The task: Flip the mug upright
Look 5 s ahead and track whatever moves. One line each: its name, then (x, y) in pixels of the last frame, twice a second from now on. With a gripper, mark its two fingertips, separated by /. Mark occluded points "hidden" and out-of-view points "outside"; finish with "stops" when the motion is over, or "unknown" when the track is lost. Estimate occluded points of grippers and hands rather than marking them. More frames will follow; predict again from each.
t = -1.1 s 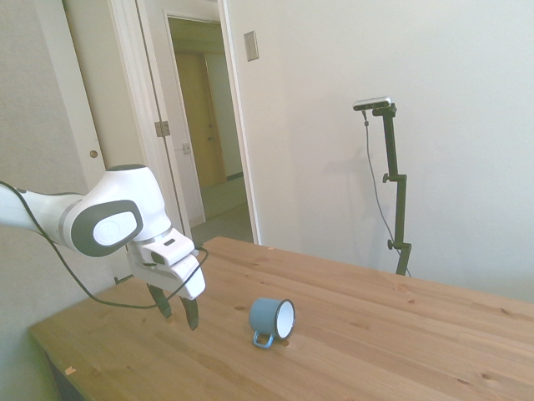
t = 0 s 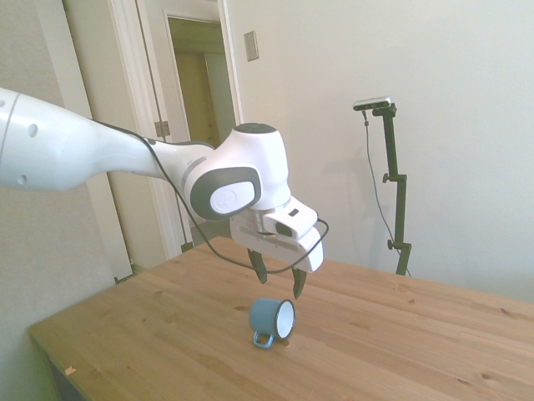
blue enamel mug: (272, 321) (272, 321) (272, 321) (271, 321) (269, 320) (268, 320) (267, 320) (262, 318) (262, 314) (260, 307) (257, 310)
gripper: (297, 295)/(267, 281) (295, 312)/(267, 293) (280, 312)/(253, 292) (275, 316)/(250, 294) (264, 313)/(241, 288) (262, 315)/(241, 289) (260, 312)/(240, 286) (256, 309)/(244, 294) (250, 304)/(247, 299) (251, 299)/(249, 297) (235, 308)/(232, 307)

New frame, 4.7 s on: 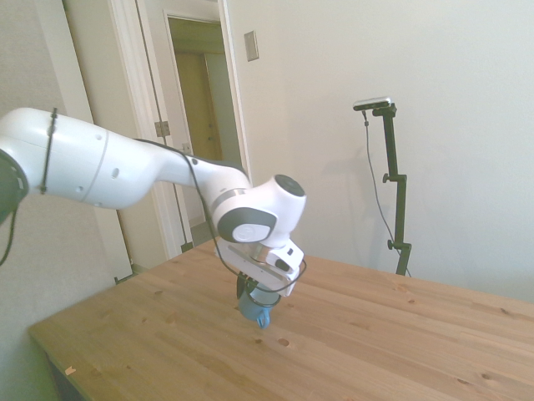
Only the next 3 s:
blue enamel mug: (259, 304) (255, 314) (252, 323) (249, 331) stops
gripper: (245, 297)/(242, 296) (239, 316)/(236, 315) (238, 329)/(236, 328) (238, 332)/(235, 332) (242, 330)/(237, 329) (218, 310)/(213, 309) unknown

